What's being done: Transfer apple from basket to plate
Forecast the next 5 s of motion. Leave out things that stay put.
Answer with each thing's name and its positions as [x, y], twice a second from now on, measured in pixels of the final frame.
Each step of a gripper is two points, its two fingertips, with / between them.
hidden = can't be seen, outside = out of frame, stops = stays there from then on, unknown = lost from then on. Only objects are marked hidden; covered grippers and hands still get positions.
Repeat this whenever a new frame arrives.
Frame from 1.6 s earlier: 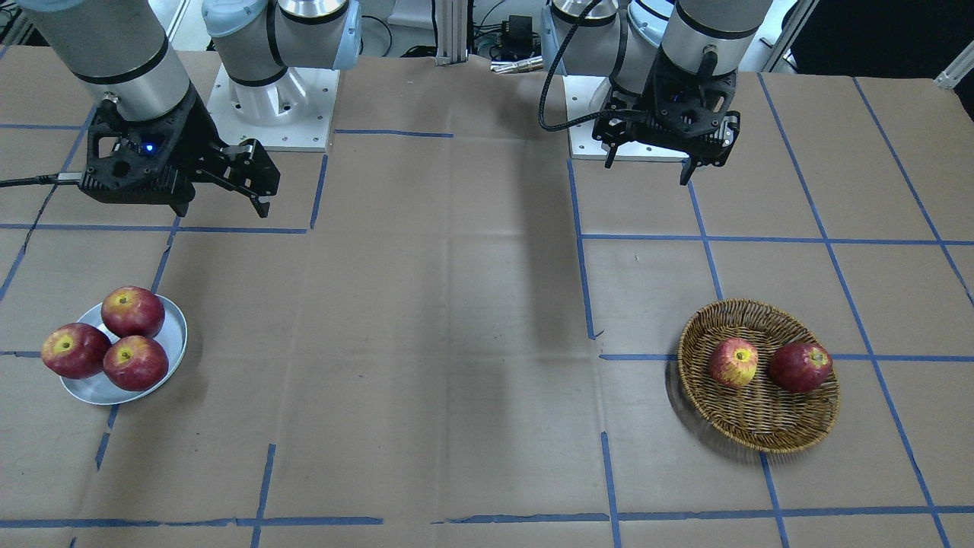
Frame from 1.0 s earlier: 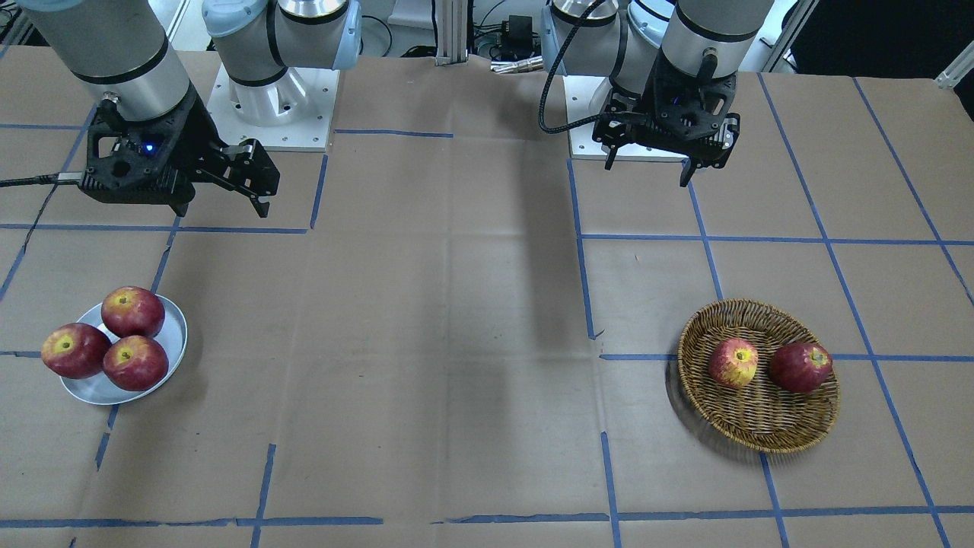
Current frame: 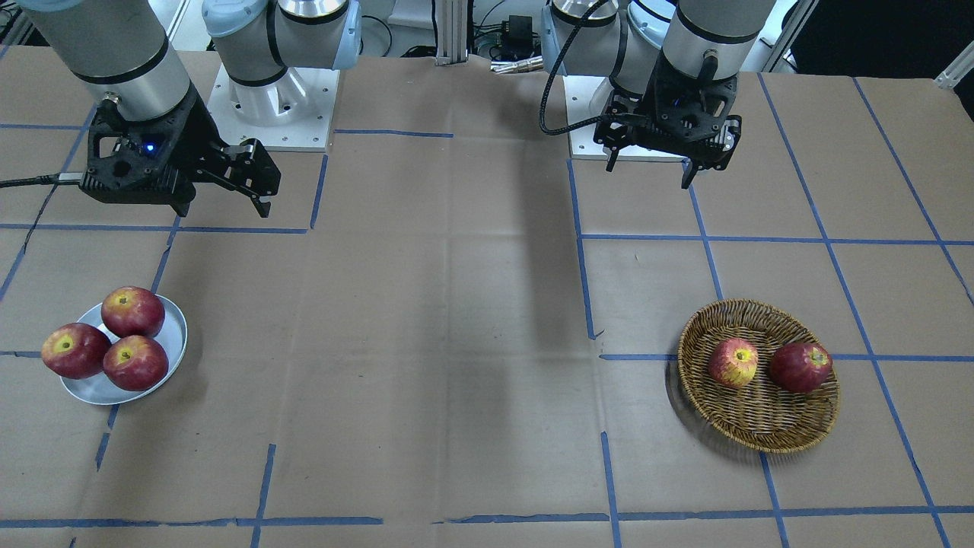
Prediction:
red-yellow apple: [734, 362] [734, 362] [734, 362] [734, 362] [734, 362] [734, 362] [734, 363] [734, 364] [697, 362] [612, 354] [535, 349]
robot's left gripper: [681, 184]/[613, 168] [694, 201]/[629, 180] [739, 257]/[678, 237] [763, 304]/[704, 284] [759, 348]/[703, 329] [761, 366]/[705, 346] [753, 368]/[700, 348] [748, 369]/[706, 353] [731, 371]/[703, 361] [653, 357]/[622, 351] [527, 345]/[497, 341]

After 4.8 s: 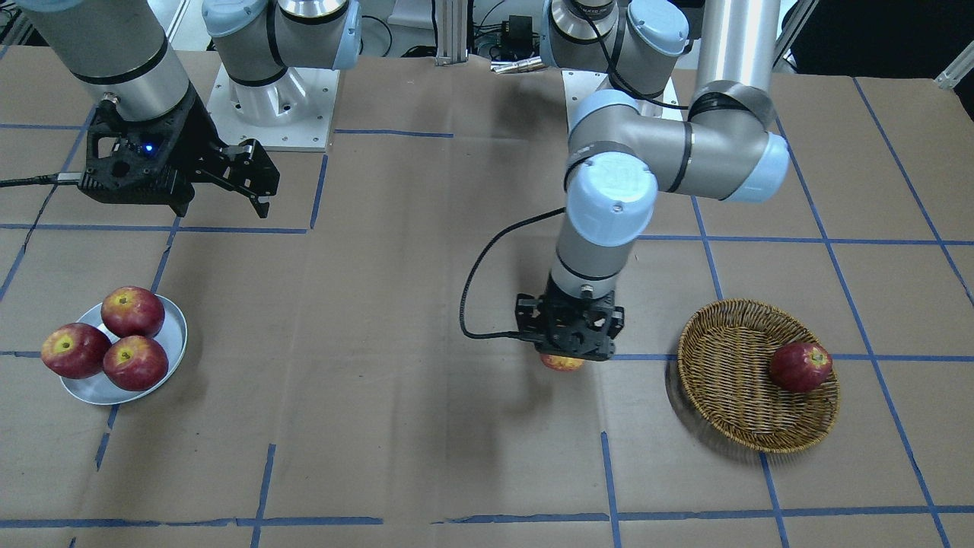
red-yellow apple: [562, 349] [494, 349] [439, 351] stops
robot's left gripper: [575, 347]/[545, 343] [481, 346]/[452, 342] [458, 351]/[430, 347] [451, 353]/[422, 349] [464, 350]/[410, 341] [529, 292]/[465, 282] [632, 167]/[561, 160] [668, 97]/[596, 93] [689, 95]/[617, 95] [707, 96]/[637, 99] [723, 98]/[652, 102]
robot's right gripper: [263, 212]/[189, 211] [263, 211]/[189, 211] [263, 212]/[189, 211] [262, 212]/[189, 211] [262, 212]/[188, 211] [261, 214]/[186, 213] [278, 235]/[202, 235] [392, 292]/[321, 289] [459, 329]/[396, 325] [462, 336]/[404, 333] [463, 359]/[411, 356]

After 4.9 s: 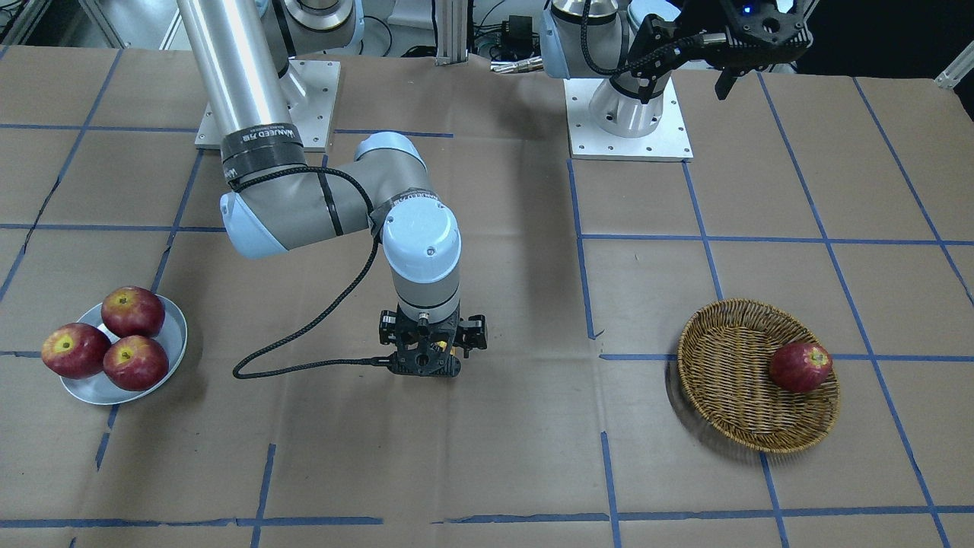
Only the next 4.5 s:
red-yellow apple: [437, 352] [418, 347] [374, 335] [201, 319] [108, 314] [99, 320] stops
robot's left gripper: [722, 97]/[651, 102] [722, 113]/[652, 118] [713, 128]/[645, 132] [711, 132]/[642, 135] [703, 151]/[636, 153] [701, 161]/[634, 163] [702, 161]/[634, 163] [701, 153]/[633, 155] [701, 156]/[633, 157] [701, 161]/[632, 162]
robot's right gripper: [463, 358]/[411, 356] [454, 360]/[419, 358] [402, 340]/[367, 337] [223, 321]/[184, 321] [101, 320]/[62, 321] [106, 333]/[69, 334] [114, 338]/[65, 341] [102, 318]/[32, 321] [141, 269]/[65, 269] [249, 228]/[172, 230]

